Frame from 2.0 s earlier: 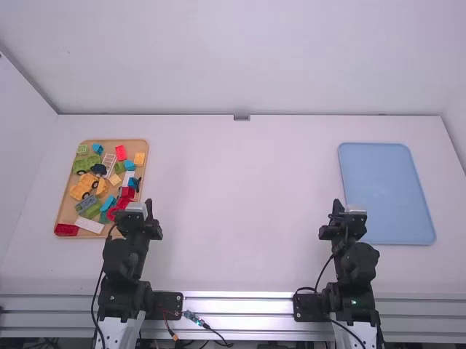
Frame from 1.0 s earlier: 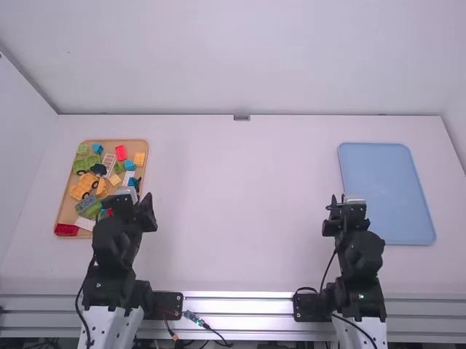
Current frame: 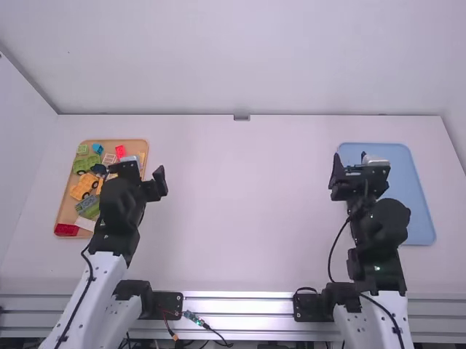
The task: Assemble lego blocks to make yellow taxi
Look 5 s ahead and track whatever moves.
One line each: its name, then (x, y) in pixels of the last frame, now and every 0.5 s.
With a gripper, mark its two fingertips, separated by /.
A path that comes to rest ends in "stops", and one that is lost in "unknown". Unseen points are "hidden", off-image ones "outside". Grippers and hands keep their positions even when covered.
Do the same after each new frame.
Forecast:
robot's left gripper: (134, 171)/(161, 167) (137, 173)/(167, 168) (118, 186)/(147, 173) (90, 181)/(123, 170) (73, 163)/(108, 158) (39, 157)/(77, 156) (58, 171)/(84, 182) (71, 179)/(91, 190) (76, 171)/(95, 183) (83, 175)/(100, 186) (83, 177)/(95, 184)
robot's right gripper: (335, 154)/(359, 153) (321, 148)/(354, 146) (311, 151)/(345, 150) (308, 155)/(340, 154) stops

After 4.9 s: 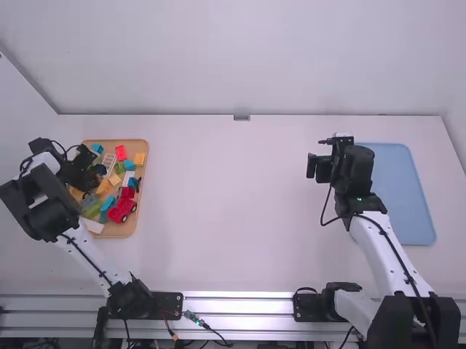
yellow toy car base: (82, 186) (75, 170) (133, 138) (220, 170) (236, 215) stops
robot's left gripper: (85, 176)/(97, 183) (75, 161)/(89, 166) (139, 124)/(150, 133) (229, 158)/(233, 172) (247, 204)/(247, 220) (247, 209)/(247, 225) (247, 208)/(247, 236) (241, 169)/(244, 202) (141, 121)/(169, 139) (122, 137)/(149, 137) (127, 152)/(148, 150)
robot's right gripper: (309, 155)/(341, 152) (308, 155)/(341, 152) (308, 155)/(341, 152) (309, 153)/(341, 151) (322, 158)/(355, 160) stops

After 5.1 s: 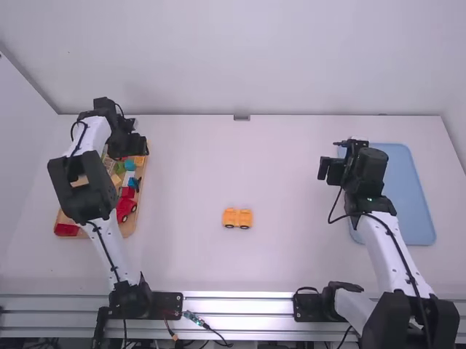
small yellow brick: (139, 159) (139, 159) (139, 159) hidden hidden hidden hidden (169, 137) (211, 153) (227, 164) (236, 170)
robot's left gripper: (128, 154)/(148, 152) (129, 157)/(146, 157) (131, 159)/(146, 159) (132, 157)/(145, 157) (131, 162)/(143, 163) (134, 161)/(142, 161) (135, 162)/(143, 162) (171, 131)/(179, 134) (225, 158)/(229, 165) (239, 169)/(240, 177) (240, 170)/(241, 178)
robot's right gripper: (321, 158)/(353, 159) (321, 158)/(353, 159) (321, 158)/(353, 159) (321, 159)/(353, 160) (321, 159)/(353, 160) (321, 158)/(353, 159) (311, 151)/(342, 149) (286, 148)/(306, 138) (259, 168)/(261, 146) (246, 176)/(242, 156) (238, 177)/(235, 165)

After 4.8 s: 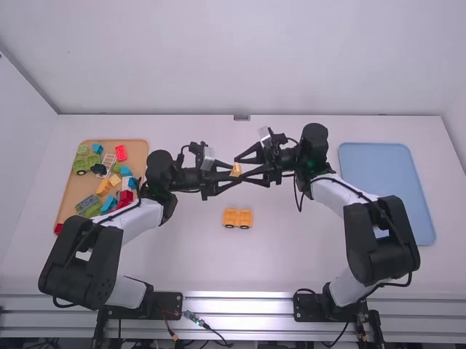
small yellow brick: (236, 170) (236, 169) (246, 167) (257, 165) (261, 172) (258, 188) hidden (209, 216) stops
robot's left gripper: (239, 170)/(241, 178) (240, 170)/(241, 178) (238, 161)/(243, 188) (229, 169)/(235, 191) (211, 176)/(225, 194) (179, 158)/(191, 185) (138, 159)/(154, 184) (121, 158)/(139, 183) (100, 160)/(123, 182) stops
robot's right gripper: (240, 178)/(236, 162) (237, 175)/(235, 167) (233, 178)/(230, 170) (253, 155)/(253, 149) (256, 165)/(261, 162) (254, 188)/(258, 181) (226, 200)/(228, 193) (205, 217)/(205, 210) (204, 218)/(204, 211) (203, 223)/(203, 207) (204, 226)/(204, 200)

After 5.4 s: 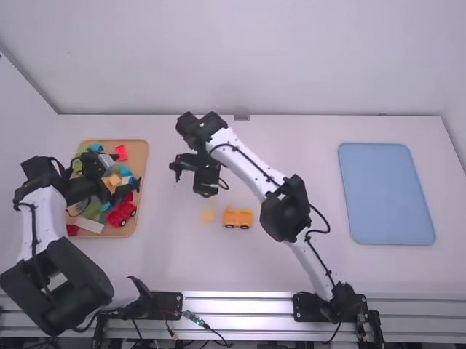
small yellow brick: (208, 216) (208, 216) (208, 216) (208, 216) (208, 216) (208, 216) (208, 216) (208, 215) (209, 213) (210, 208) (214, 207)
robot's left gripper: (120, 157)/(139, 182) (134, 158)/(150, 185) (166, 168)/(175, 197) (196, 188)/(200, 219) (203, 194)/(208, 222) (208, 198)/(212, 225) (209, 203)/(212, 226) (210, 208)/(212, 221) (211, 212)/(212, 218) (211, 208)/(212, 214) (215, 209)/(216, 216)
robot's right gripper: (207, 196)/(209, 169) (217, 154)/(226, 124) (229, 178)/(243, 150) (245, 211)/(256, 184) (245, 223)/(253, 195) (241, 230)/(248, 203) (238, 233)/(243, 208) (236, 233)/(241, 208) (237, 232)/(242, 207) (237, 226)/(239, 211) (241, 224)/(241, 209)

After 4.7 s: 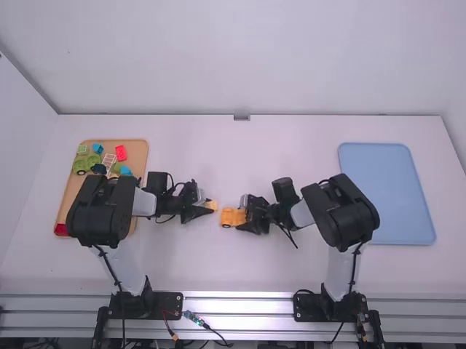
small yellow brick: (210, 206) (216, 207) (229, 212) stops
robot's left gripper: (212, 203)/(213, 209) (219, 204)/(220, 211) (231, 207)/(231, 215) (231, 208)/(232, 215) (233, 210)/(233, 217) (234, 210)/(234, 217) (233, 211)/(233, 218) (233, 210)/(234, 217) (233, 206)/(234, 221) (234, 202)/(235, 210) (233, 213)/(233, 213)

